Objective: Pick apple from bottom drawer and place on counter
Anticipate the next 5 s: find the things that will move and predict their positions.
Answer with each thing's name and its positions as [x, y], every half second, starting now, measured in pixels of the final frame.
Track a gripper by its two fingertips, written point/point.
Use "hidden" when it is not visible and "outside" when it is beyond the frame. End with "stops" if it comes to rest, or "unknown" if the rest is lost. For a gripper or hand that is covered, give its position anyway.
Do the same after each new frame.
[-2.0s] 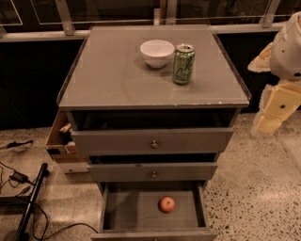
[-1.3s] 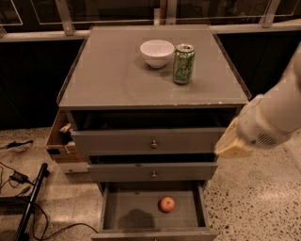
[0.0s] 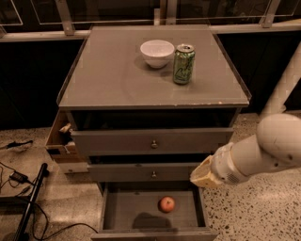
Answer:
robot gripper with yellow fingers: [192, 182]/[190, 178] [184, 198]/[183, 195] [180, 206]/[180, 203] [178, 208]/[178, 205] [181, 210]/[182, 205] [184, 213]/[185, 207] [185, 215]/[186, 210] [184, 215]/[185, 210] [180, 214]/[181, 208] [175, 216]/[179, 203] [173, 225]/[183, 193]

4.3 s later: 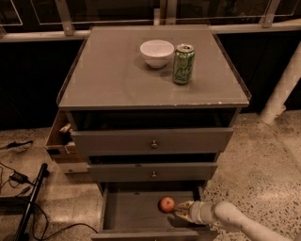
red apple: [167, 204] [167, 204] [167, 204] [167, 204] [167, 204] [167, 204] [167, 204] [166, 203] [166, 204] [167, 202] [170, 196]
robot gripper with yellow fingers: [175, 213]/[178, 206] [174, 222]/[182, 196] [172, 223]/[181, 193] [170, 220]/[179, 194] [168, 219]/[178, 193] [166, 218]/[175, 193] [161, 217]/[170, 193] [161, 212]/[167, 194] [161, 212]/[167, 195] [161, 210]/[167, 193] [165, 206]/[170, 186]

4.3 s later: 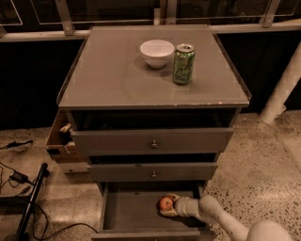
red apple: [166, 204] [169, 198] [172, 192] [176, 187] [181, 182] [186, 175] [189, 163] [193, 151] [197, 137] [200, 122] [204, 107]
robot gripper with yellow fingers: [160, 212]/[166, 195] [164, 207]/[169, 188] [167, 203]/[172, 182] [171, 198]/[175, 176] [175, 194]/[179, 171] [178, 187]/[183, 164] [182, 175]/[187, 152] [185, 163]/[190, 139] [187, 149]/[194, 125] [190, 134]/[198, 111] [192, 118]/[201, 96]

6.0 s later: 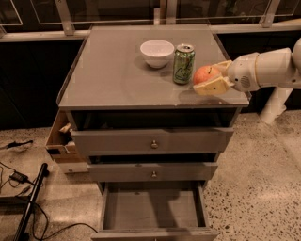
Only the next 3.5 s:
robot gripper with yellow fingers: [194, 88]/[205, 68] [193, 87]/[204, 68] [191, 86]/[203, 67] [191, 86]/[203, 68] [191, 87]/[203, 69] [191, 87]/[203, 69] [191, 91]/[207, 68] [191, 97]/[212, 67]

